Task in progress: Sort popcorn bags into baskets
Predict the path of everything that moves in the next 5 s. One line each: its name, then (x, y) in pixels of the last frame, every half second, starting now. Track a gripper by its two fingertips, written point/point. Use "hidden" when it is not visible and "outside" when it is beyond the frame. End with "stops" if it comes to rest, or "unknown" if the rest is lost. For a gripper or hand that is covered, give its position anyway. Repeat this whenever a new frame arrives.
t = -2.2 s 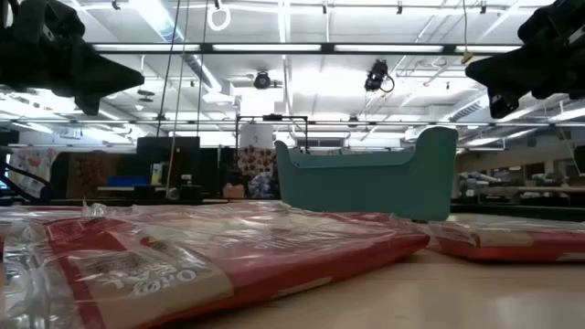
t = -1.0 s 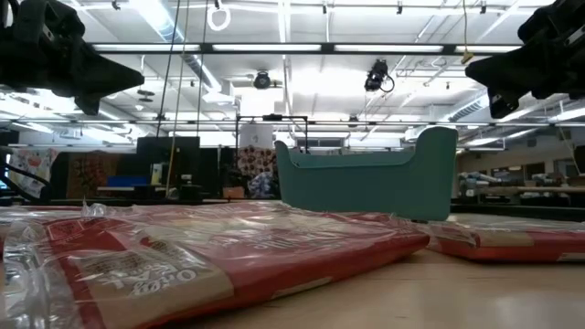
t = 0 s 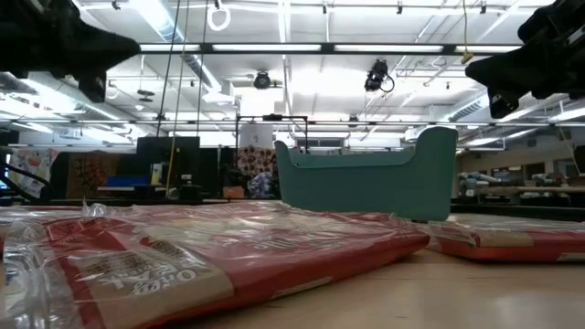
red popcorn bag: (165, 211) (165, 211) (165, 211) (165, 211) (165, 211) (165, 211) (165, 211) (165, 211) (166, 209) (167, 206) (214, 138)
robot's left gripper: (139, 48)/(138, 45) (123, 35)/(120, 32) (146, 87)/(144, 84) (158, 128)/(153, 120) (176, 150)/(176, 149) (186, 182)/(180, 192) (202, 195)/(193, 211) (208, 201)/(200, 216) (208, 219)/(202, 229) (199, 211)/(198, 212) (234, 108)/(233, 107)
robot's right gripper: (468, 70)/(465, 74) (468, 50)/(465, 54) (490, 0)/(485, 5) (451, 24)/(448, 28) (398, 28)/(396, 32) (395, 21)/(393, 25) stops

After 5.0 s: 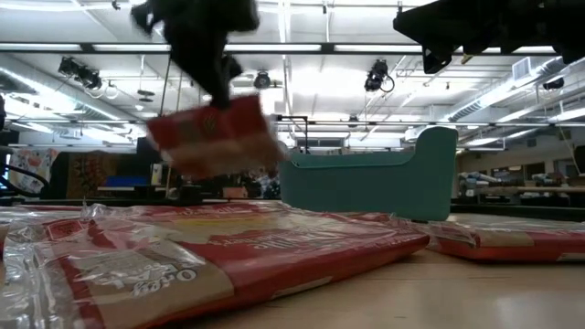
red popcorn bag: (214, 138) (302, 101) (355, 79) hidden hidden hidden hidden hidden hidden hidden hidden
robot's left gripper: (234, 108)/(233, 107) (319, 44)/(319, 44) (363, 83)/(363, 83) (361, 144)/(361, 145) (359, 147)/(358, 154) (302, 98)/(296, 92) (168, 132)/(155, 130) (113, 161)/(88, 170) (81, 211)/(53, 227) (84, 208)/(58, 225) (90, 203)/(64, 221)
robot's right gripper: (399, 20)/(395, 24) (398, 19)/(395, 23) (399, 19)/(396, 23) (427, 33)/(424, 36) (432, 32)/(428, 35) (431, 31)/(428, 35) (429, 33)/(426, 37) (427, 30)/(424, 33) stops

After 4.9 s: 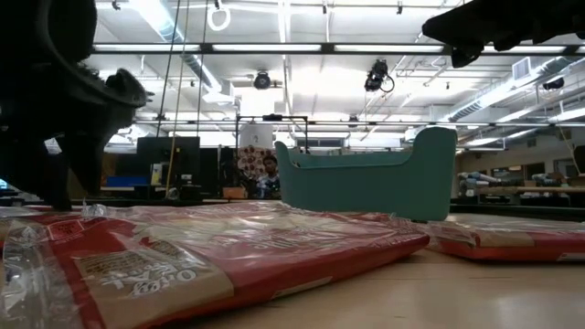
red popcorn bag: (69, 213) (77, 211) (122, 187) (222, 127) (310, 98) (345, 124) (355, 149) (352, 161) hidden hidden hidden
robot's left gripper: (93, 199)/(68, 216) (94, 214)/(75, 230) (94, 211)/(92, 213) (212, 108)/(211, 109) (300, 90)/(300, 92) (328, 129)/(327, 130) (344, 153)/(344, 154) (349, 150)/(346, 163) (331, 124)/(327, 123) (262, 177)/(257, 175) (200, 204)/(191, 200)

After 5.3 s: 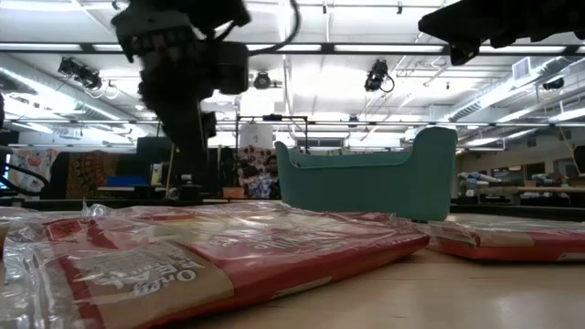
red popcorn bag: (208, 213) (208, 213) (208, 213) (208, 213) (210, 213) (222, 191) (267, 116) (297, 98) (327, 80) (352, 100) (356, 149)
robot's left gripper: (205, 171)/(200, 158) (203, 199)/(208, 170) (205, 230)/(213, 198) (205, 229)/(212, 202) (209, 233)/(214, 213) (224, 209)/(224, 207) (266, 103)/(266, 100) (282, 73)/(282, 71) (320, 66)/(320, 65) (346, 85)/(345, 86) (356, 138)/(355, 140)
robot's right gripper: (423, 23)/(420, 27) (422, 22)/(419, 26) (419, 21)/(416, 25) (419, 20)/(416, 24) (419, 19)/(416, 22) (419, 19)/(416, 22) (419, 20)/(416, 23) (419, 19)/(416, 22) (417, 17)/(414, 20) (432, 12)/(429, 15) (436, 10)/(432, 13)

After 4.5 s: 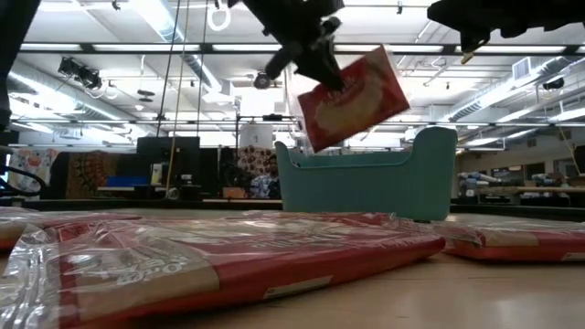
red popcorn bag: (352, 100) (356, 149) (354, 156) hidden hidden hidden hidden hidden hidden hidden hidden
red popcorn bag: (200, 265) (200, 265) (200, 265) (200, 265) (200, 265) (200, 265) (200, 265) (200, 265) (201, 265) (215, 263) (224, 257)
robot's left gripper: (346, 85)/(345, 86) (356, 138)/(355, 140) (355, 143)/(349, 149) (369, 113)/(364, 126) (352, 109)/(342, 110) (268, 134)/(249, 108) (226, 236)/(218, 212) (226, 247)/(226, 203) (218, 263)/(222, 221) (227, 260)/(228, 237) (238, 251)/(238, 250)

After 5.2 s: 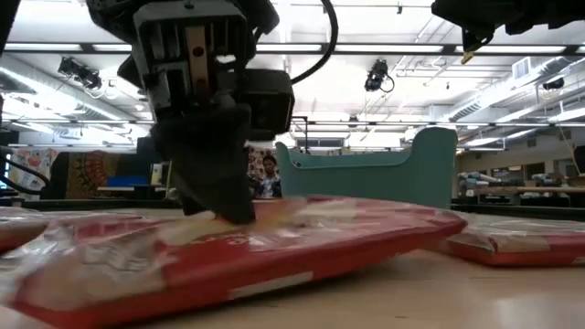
red popcorn bag: (224, 254) (301, 142) (332, 78) (343, 71) (342, 105) (346, 125) (355, 126) (361, 144) (365, 163) hidden hidden
robot's left gripper: (249, 222)/(249, 222) (292, 106)/(292, 106) (313, 61)/(313, 61) (335, 55)/(335, 55) (342, 90)/(342, 90) (330, 112)/(330, 112) (347, 108)/(347, 108) (357, 132)/(356, 132) (362, 120)/(357, 129) (340, 84)/(333, 82) (190, 136)/(171, 126)

